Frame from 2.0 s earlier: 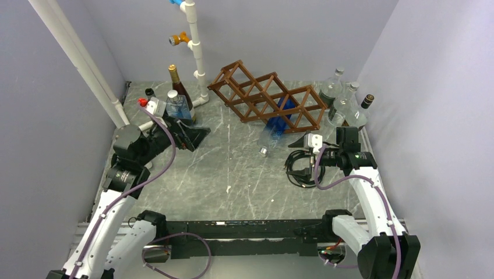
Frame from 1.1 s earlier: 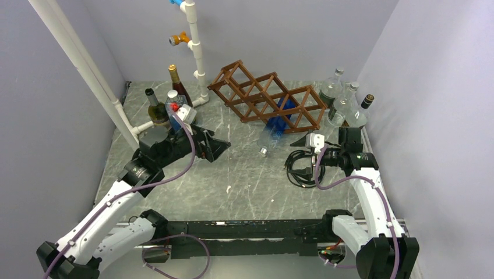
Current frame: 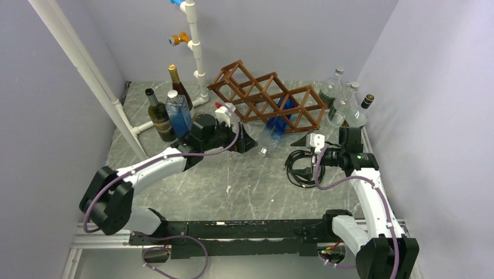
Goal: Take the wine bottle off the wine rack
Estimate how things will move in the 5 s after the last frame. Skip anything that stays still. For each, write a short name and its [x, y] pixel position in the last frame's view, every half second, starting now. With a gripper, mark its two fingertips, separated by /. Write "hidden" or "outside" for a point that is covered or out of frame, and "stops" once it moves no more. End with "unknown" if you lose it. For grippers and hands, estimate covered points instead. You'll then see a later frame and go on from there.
blue square glass bottle: [276, 126] [276, 126] [276, 126] [276, 126] [276, 126] [276, 125] [276, 126] [270, 133] [261, 143] [255, 151] [254, 161]
robot's left gripper: [242, 139]/[257, 143] [252, 136]/[267, 136] [257, 135]/[274, 133] [262, 139]/[277, 138] [264, 139]/[277, 138] [267, 139]/[279, 138] [268, 139]/[277, 138] [258, 147]/[268, 147] [250, 155]/[259, 155] [242, 166]/[251, 167] [240, 174]/[248, 175]

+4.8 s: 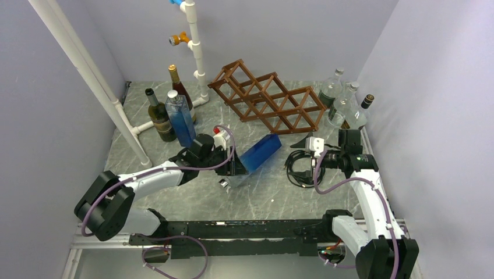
blue square glass bottle: [253, 159] [256, 166] [259, 172] [262, 175] [264, 178] [265, 178] [266, 179] [267, 179] [269, 180] [272, 176] [275, 171]
robot's left gripper: [239, 171]/[248, 172] [239, 181]/[248, 180] [245, 182]/[252, 182] [249, 184]/[257, 183] [251, 184]/[259, 182] [252, 185]/[259, 183] [253, 181]/[261, 180] [250, 170]/[260, 173] [239, 147]/[248, 154] [220, 143]/[229, 162] [223, 150]/[231, 172]
robot's right gripper: [288, 172]/[290, 147] [280, 181]/[275, 155] [274, 184]/[265, 160] [270, 187]/[261, 165] [267, 183]/[259, 166] [266, 183]/[260, 168] [268, 184]/[263, 169] [269, 185]/[264, 169] [272, 188]/[267, 173] [272, 187]/[268, 171] [273, 180]/[271, 165]

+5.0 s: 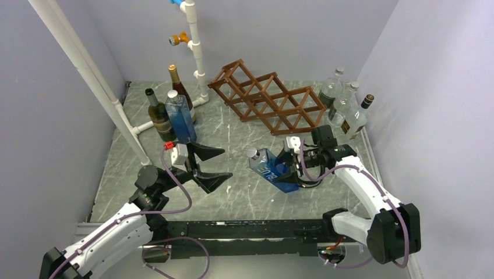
blue square glass bottle: [275, 170] [275, 167] [275, 166] [275, 166] [275, 166] [274, 168] [272, 172] [263, 169] [247, 162] [226, 145] [214, 130]
robot's left gripper: [224, 151]/[232, 172] [241, 157]/[247, 182] [257, 152]/[263, 175] [264, 147]/[269, 171] [269, 149]/[272, 172] [272, 149]/[274, 166] [273, 151]/[275, 166] [266, 150]/[269, 165] [246, 143]/[254, 157] [220, 125]/[232, 135] [207, 111]/[220, 117]
robot's right gripper: [273, 180]/[271, 164] [274, 176]/[272, 161] [274, 176]/[272, 160] [274, 176]/[271, 160] [274, 175]/[271, 160] [274, 176]/[271, 160] [275, 180]/[270, 157] [276, 180]/[272, 155] [279, 179]/[276, 153] stops

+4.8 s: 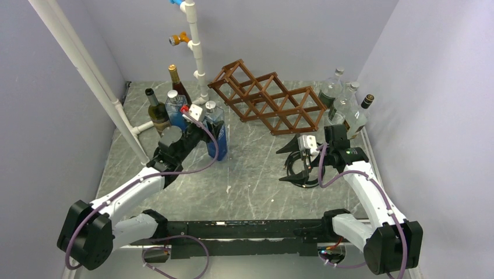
blue square glass bottle: [215, 133] [212, 123] stops
robot's left gripper: [209, 114]/[222, 120] [204, 104]/[218, 109] [204, 103]/[217, 107] [197, 93]/[218, 99] [191, 96]/[214, 102] [188, 105]/[210, 114] [182, 122]/[203, 132] [184, 137]/[204, 148] [185, 144]/[205, 155] [183, 148]/[203, 157] [182, 150]/[202, 158]
robot's right gripper: [279, 178]/[276, 153] [279, 178]/[276, 152] [279, 178]/[277, 152] [280, 177]/[277, 151] [280, 176]/[278, 150] [283, 175]/[283, 149] [290, 168]/[295, 143] [298, 148]/[311, 129] [303, 139]/[320, 125] [307, 132]/[326, 122] [310, 130]/[329, 123]

